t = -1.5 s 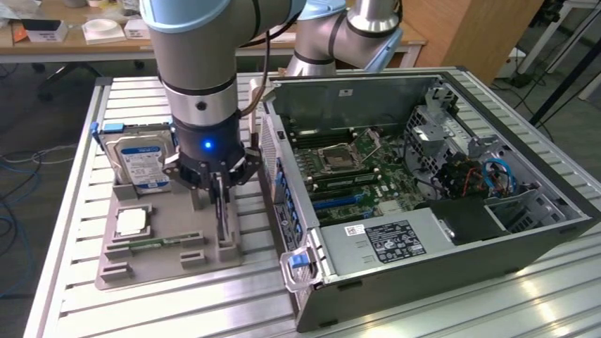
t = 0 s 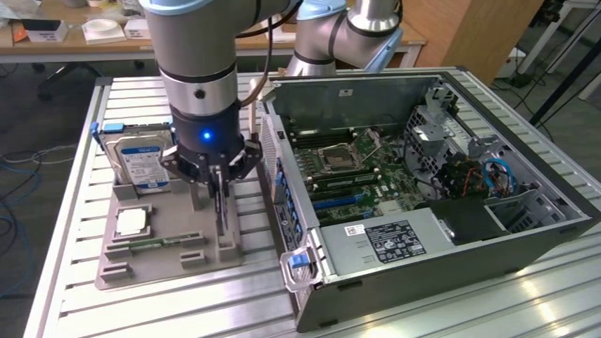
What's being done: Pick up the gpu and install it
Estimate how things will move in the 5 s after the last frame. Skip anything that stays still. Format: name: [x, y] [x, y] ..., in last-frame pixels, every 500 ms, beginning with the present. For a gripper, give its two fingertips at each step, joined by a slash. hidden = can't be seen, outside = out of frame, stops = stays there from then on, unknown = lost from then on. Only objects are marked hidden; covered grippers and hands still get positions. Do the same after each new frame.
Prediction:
graphics card: [222, 204] [221, 201] [221, 199] [220, 196] [220, 194] [219, 192] [219, 190] [218, 188] stops
gripper: [225, 194]/[214, 195] [225, 192]/[214, 193] [224, 189]/[213, 191] [224, 187]/[213, 188] [224, 185]/[213, 186] [224, 183]/[212, 184] [224, 182]/[212, 183] [224, 180]/[212, 182] stops

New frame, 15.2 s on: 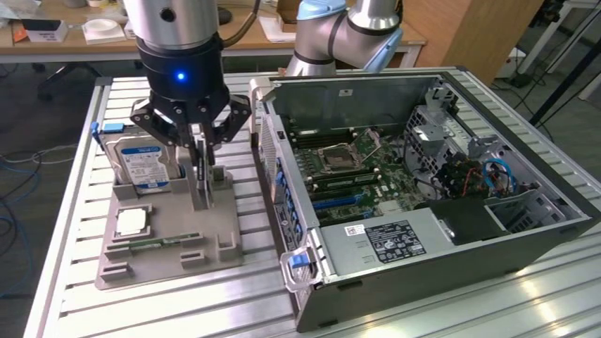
graphics card: [203, 167] [202, 166] [202, 165] [201, 164] [200, 163] [200, 162] [199, 161] [199, 159] stops
gripper: [210, 162]/[197, 163] [209, 162]/[197, 163] [209, 161]/[196, 162] [208, 160]/[195, 161] [208, 159]/[195, 160] [207, 158]/[194, 159] [206, 154]/[194, 155] [206, 151]/[193, 152] stops

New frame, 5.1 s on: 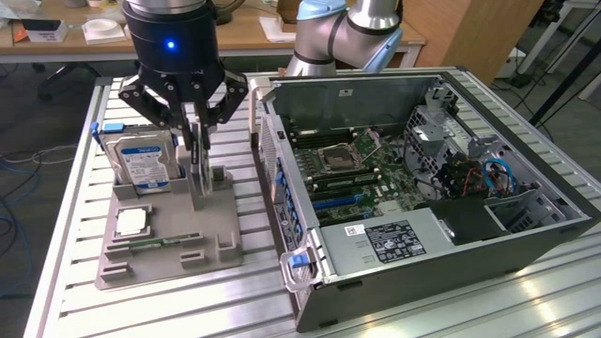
graphics card: [198, 155] [198, 154] [197, 154] [197, 153] [196, 152] [195, 150] [194, 148] [193, 146] [192, 142] [191, 139] [191, 135]
gripper: [205, 147]/[192, 148] [204, 146]/[191, 147] [203, 146]/[190, 147] [203, 145]/[189, 146] [202, 144]/[189, 145] [202, 142]/[188, 143] [201, 139]/[187, 140] [200, 137]/[186, 138] [199, 134]/[185, 135] [198, 130]/[184, 131] [197, 126]/[182, 127]

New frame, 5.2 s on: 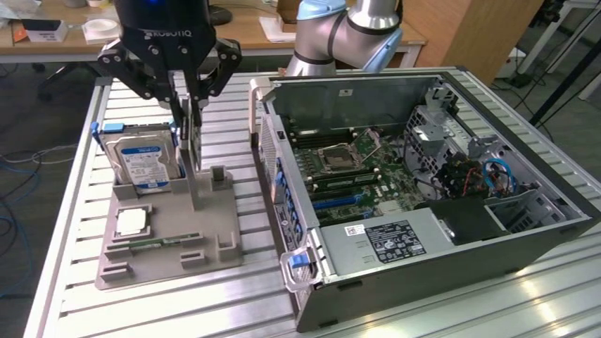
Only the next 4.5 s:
graphics card: [190, 134] [189, 132] [189, 131] [189, 131] [191, 131] [193, 131] [195, 131] [197, 131] [202, 131] [208, 131]
gripper: [196, 125]/[182, 125] [195, 121]/[181, 121] [195, 119]/[181, 120] [196, 119]/[181, 120] [198, 119]/[183, 120] [198, 119]/[183, 120] [199, 119]/[184, 120] [203, 119]/[188, 120] [208, 119]/[193, 119] [213, 118]/[199, 119]

